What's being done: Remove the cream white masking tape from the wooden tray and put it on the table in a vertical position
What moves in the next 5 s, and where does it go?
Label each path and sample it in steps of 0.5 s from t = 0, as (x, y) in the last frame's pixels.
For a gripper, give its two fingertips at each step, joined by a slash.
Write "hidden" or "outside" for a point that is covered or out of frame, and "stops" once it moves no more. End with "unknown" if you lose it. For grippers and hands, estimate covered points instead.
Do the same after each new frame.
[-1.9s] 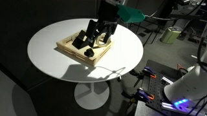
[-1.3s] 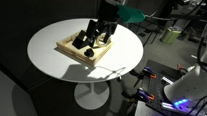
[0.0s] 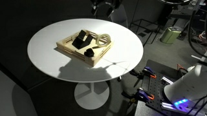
gripper: (107, 17)/(94, 15) (115, 11)/(103, 6) (119, 12)/(107, 7) (119, 15)/(107, 9) (118, 15)/(106, 9) (117, 17)/(104, 12) (117, 17)/(105, 15) (119, 18)/(110, 18) (121, 19)/(113, 20) (121, 19)/(113, 20) (121, 20)/(115, 23)

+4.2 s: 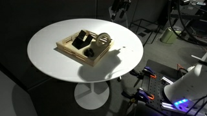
gripper: (121, 19)/(113, 20) (121, 19)/(113, 20) (121, 20)/(118, 23) (118, 19)/(119, 23) (114, 22)/(117, 26) (111, 25)/(115, 30) (110, 25)/(114, 30) (108, 27)/(112, 32) (106, 32)/(111, 36) (104, 34)/(110, 38) (105, 36)/(108, 39)

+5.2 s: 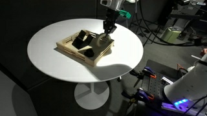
cream masking tape roll: (103, 40) (103, 40) (98, 37) (99, 27) (100, 17) (105, 13) (109, 16) (112, 22) (114, 27) (114, 29) (115, 30)
gripper: (105, 37)/(107, 38) (105, 37)/(106, 38) (100, 33)/(102, 35) (99, 24)/(101, 25) (104, 14)/(105, 15) (109, 11)/(109, 12) (113, 14)/(112, 15) (116, 20)/(115, 20) (117, 25)/(116, 26) (118, 27)/(116, 28) (119, 28)/(118, 28)

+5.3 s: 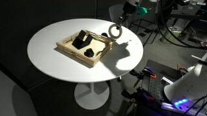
cream masking tape roll: (115, 31) (117, 34) (118, 35) stops
gripper: (118, 29)/(117, 30) (120, 32)/(119, 32) (121, 33)/(120, 33) (121, 33)/(120, 34) (122, 32)/(120, 34) (123, 30)/(119, 33) (121, 27)/(117, 30) (119, 23)/(115, 26) (114, 23)/(110, 26) (118, 27)/(113, 30) (127, 24)/(121, 27)

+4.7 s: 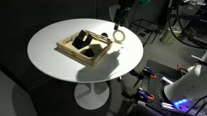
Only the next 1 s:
gripper: (121, 27)/(116, 30) (129, 21)/(123, 24) (131, 16)/(124, 19)

